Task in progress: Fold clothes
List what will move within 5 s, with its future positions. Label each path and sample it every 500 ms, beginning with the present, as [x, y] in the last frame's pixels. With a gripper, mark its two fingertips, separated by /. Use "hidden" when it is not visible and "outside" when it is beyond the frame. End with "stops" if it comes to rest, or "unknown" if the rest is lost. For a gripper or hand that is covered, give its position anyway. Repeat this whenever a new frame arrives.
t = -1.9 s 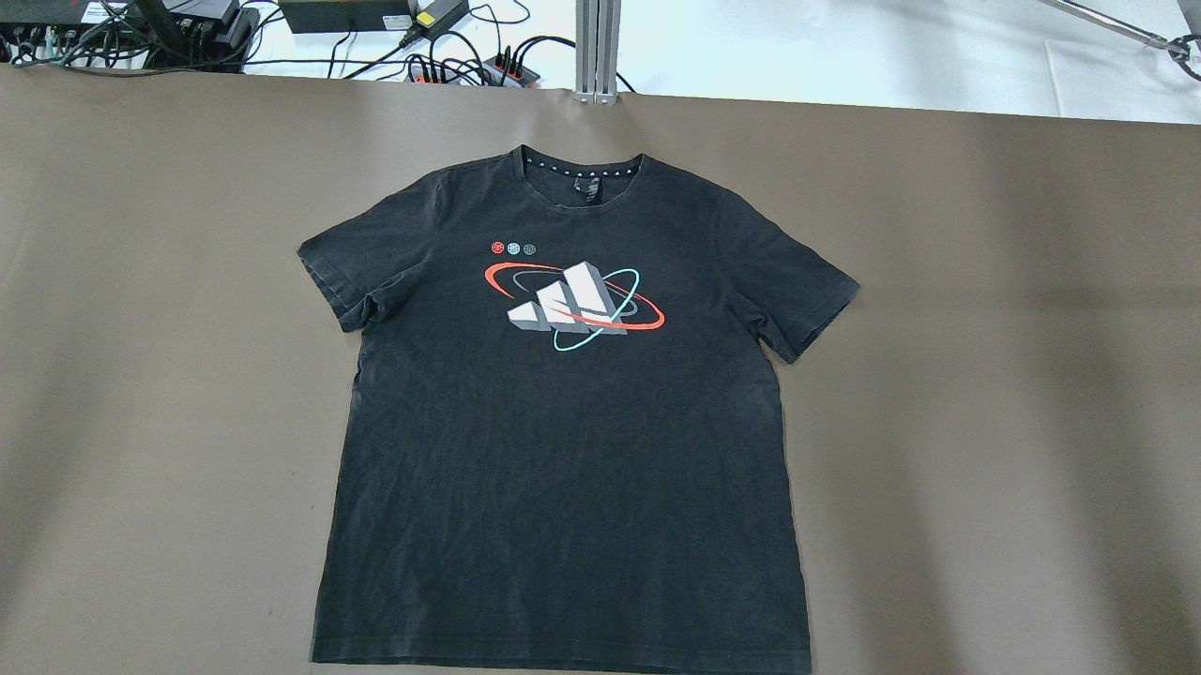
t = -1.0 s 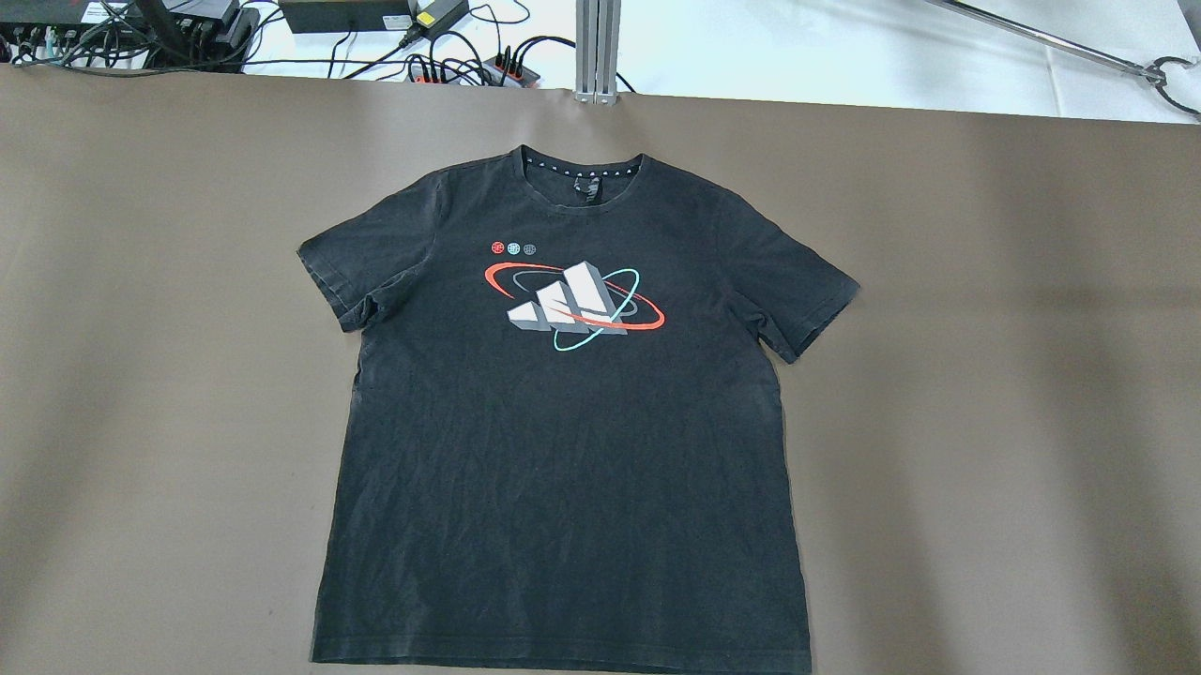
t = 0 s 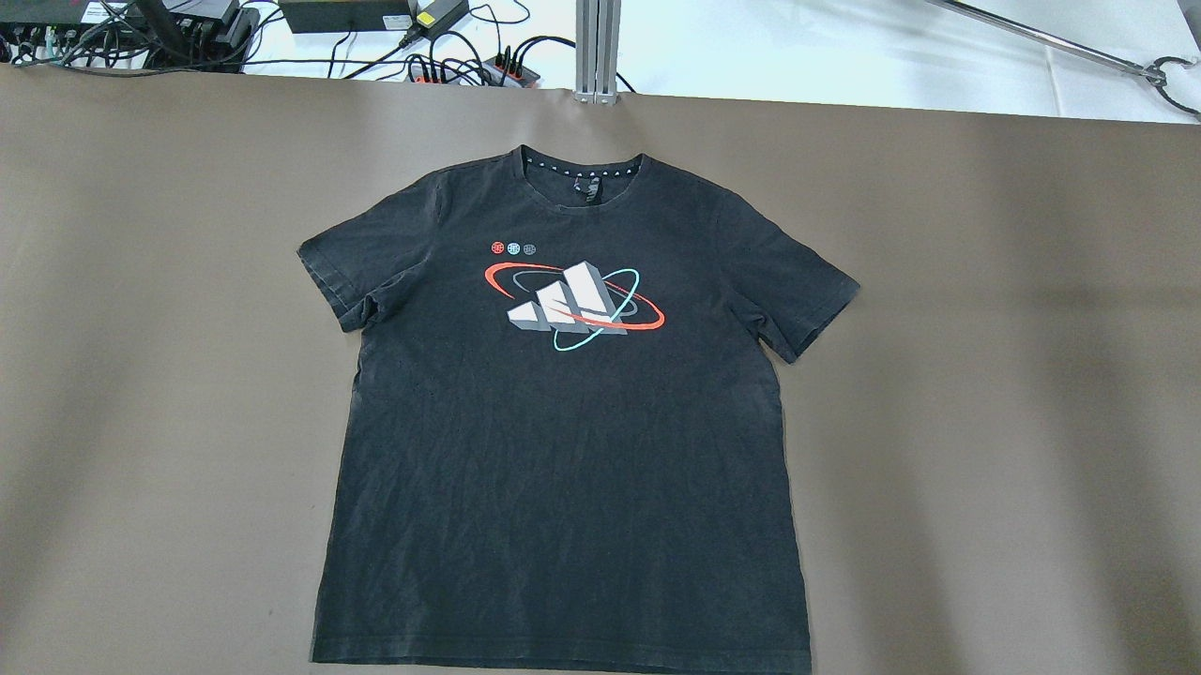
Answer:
robot's left gripper: outside outside [12, 105]/[77, 137] [197, 185]/[248, 200] [272, 227]/[320, 236] [286, 237]/[328, 244] [300, 245]/[329, 250] [312, 245]/[319, 247] [321, 234]/[322, 234] [372, 197]/[373, 197] [452, 185]/[453, 185]
robot's right gripper: outside outside [1098, 235]/[1173, 205] [933, 269]/[993, 250] [899, 274]/[956, 255] stops

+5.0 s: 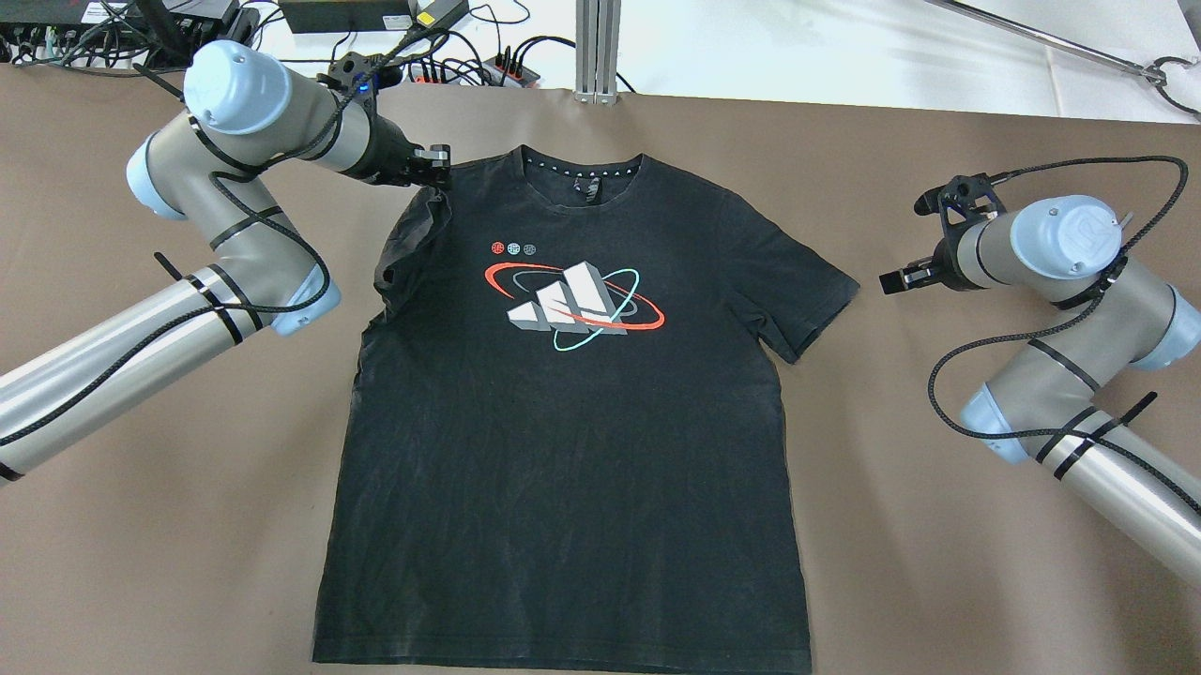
robot's left gripper: [454, 186]/[455, 186] [508, 227]/[509, 227] [519, 235]/[522, 235] [508, 230]/[540, 226] [491, 232]/[546, 226] [490, 233]/[545, 227] [489, 233]/[544, 228] [489, 235]/[543, 229] [475, 213]/[529, 207] [421, 192]/[475, 189] [410, 191]/[464, 189]
robot's right gripper: [892, 279]/[949, 261] [893, 279]/[949, 261] [891, 279]/[948, 261] [869, 275]/[925, 260] [826, 283]/[881, 280] [827, 295]/[873, 292] [826, 288]/[852, 286] [832, 281]/[833, 281] [794, 252]/[795, 252] [697, 232]/[698, 233] [625, 256]/[627, 256]

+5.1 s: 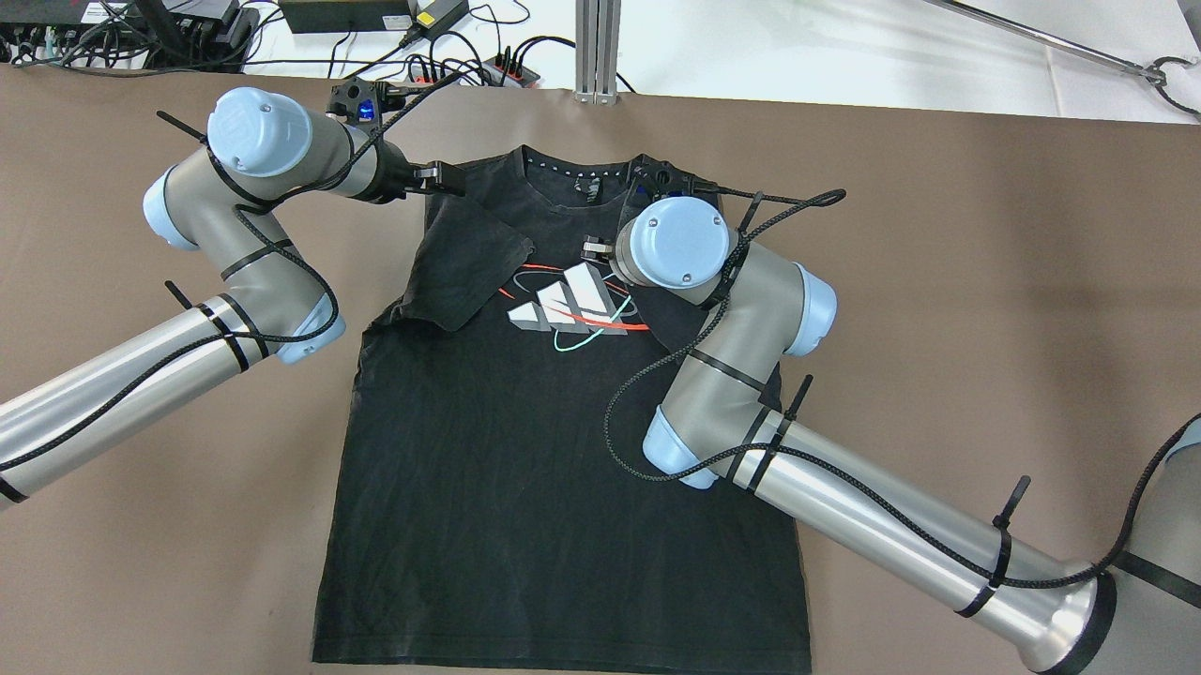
robot's left gripper: [410, 192]/[464, 189] [414, 191]/[468, 188] [402, 240]/[455, 232] [346, 359]/[398, 343] [339, 491]/[392, 472] [301, 599]/[357, 580] [285, 660]/[343, 641] [286, 669]/[343, 651] [288, 667]/[344, 649] [299, 667]/[351, 650] [321, 657]/[344, 649]
robot's right gripper: [620, 260]/[625, 261] [605, 257]/[638, 263] [615, 293]/[676, 308] [650, 394]/[711, 419] [698, 476]/[756, 509] [748, 573]/[802, 611] [775, 617]/[822, 656] [773, 637]/outside stops

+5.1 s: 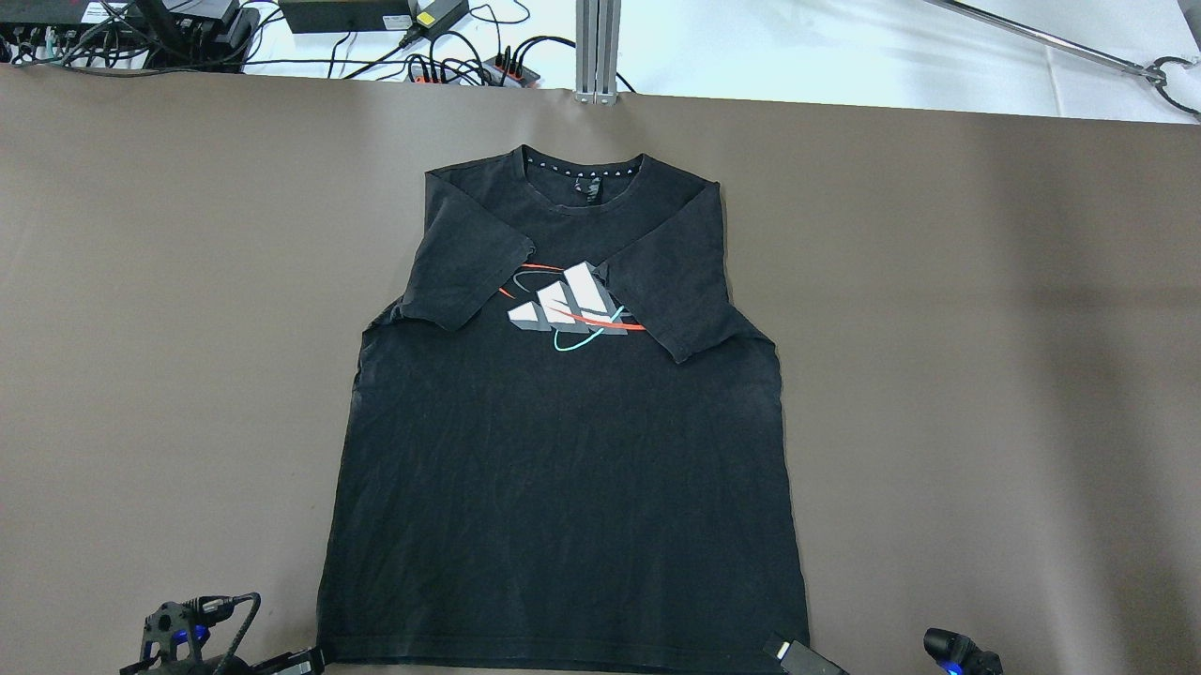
black printed T-shirt: [567, 424] [567, 424] [567, 424] [567, 424] [567, 424] [567, 424] [567, 424] [567, 421] [568, 394] [569, 356] [565, 431]
robot's left gripper: [321, 655]/[342, 648] [323, 644]/[325, 643] [329, 644]/[331, 644] [329, 645]/[331, 644] [329, 645]/[331, 644] [328, 644]/[330, 644] [328, 644]/[330, 644] [337, 617]/[339, 617] [317, 510]/[319, 509] [321, 405]/[324, 405] [297, 554]/[299, 554]
robot's right gripper: [772, 642]/outside [773, 641]/outside [792, 647]/outside [804, 651]/outside [802, 657]/[833, 673] [793, 659]/outside [808, 664]/[809, 664] [800, 643]/[801, 643] [800, 557]/[801, 557] [829, 456]/[830, 456] [817, 645]/[819, 645]

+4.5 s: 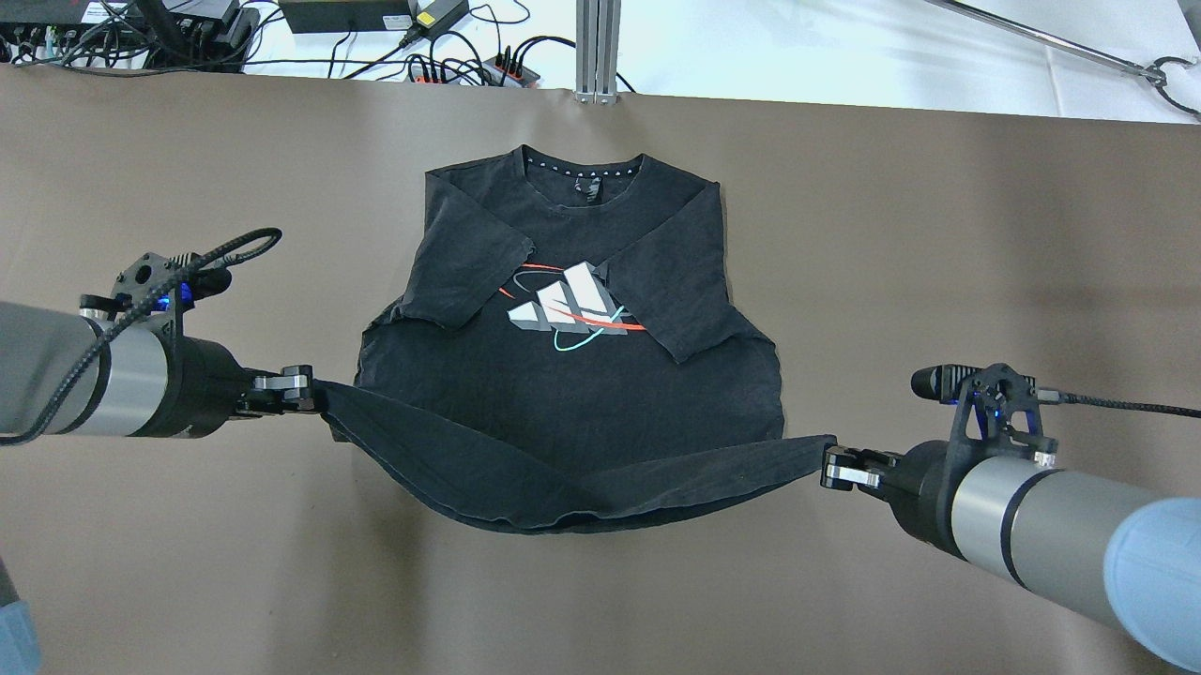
black printed T-shirt: [569, 352] [565, 437] [561, 490] [565, 491] [569, 464] [569, 432] [561, 410] [557, 402] stops
robot's left gripper: [320, 405]/[323, 404] [293, 574]/[296, 574] outside [292, 555]/[294, 555] [310, 395]/[313, 395] [348, 309]/[350, 308] [369, 252]/[371, 252] [381, 252]/[383, 251] [371, 251]/[395, 248] [291, 297]/[351, 293] [273, 404]/[329, 408]
robot's right gripper: [829, 454]/[831, 454] [820, 668]/[822, 668] outside outside [865, 494]/[866, 494] [851, 411]/[853, 412] [818, 370]/[819, 371] [810, 356]/[811, 356] [775, 341]/[814, 347] [766, 345]/[832, 355] [758, 360]/[825, 368]

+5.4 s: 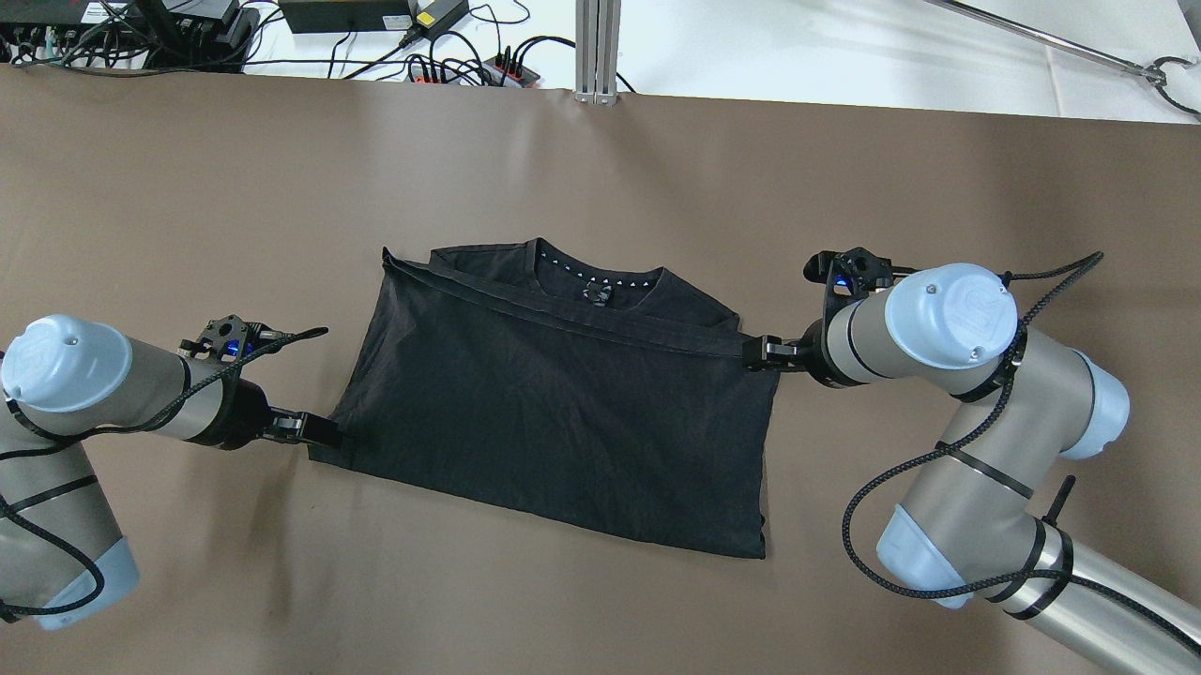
black printed T-shirt: [554, 396] [554, 396] [555, 396] [561, 378] [567, 356] [570, 336] [572, 316] [569, 299] stops
robot's left gripper: [289, 435]/[341, 441] [311, 434]/[352, 440] [332, 438]/[340, 439] [331, 414]/[332, 414] [372, 258]/[374, 258] [459, 167]/[461, 167] [481, 153]/[483, 153] [430, 134]/[434, 135] [374, 109]/[422, 124] [350, 120]/[405, 138] [350, 122]/[406, 140]
robot's right gripper: [756, 363]/[823, 370] [758, 364]/[824, 371] [758, 364]/[824, 371] [757, 364]/[823, 370] [755, 365]/[821, 371] [755, 366]/[821, 373] [754, 367]/[820, 373] [752, 372]/[818, 378] [743, 367]/[807, 376] [701, 347]/[755, 373] [694, 362]/[731, 385]

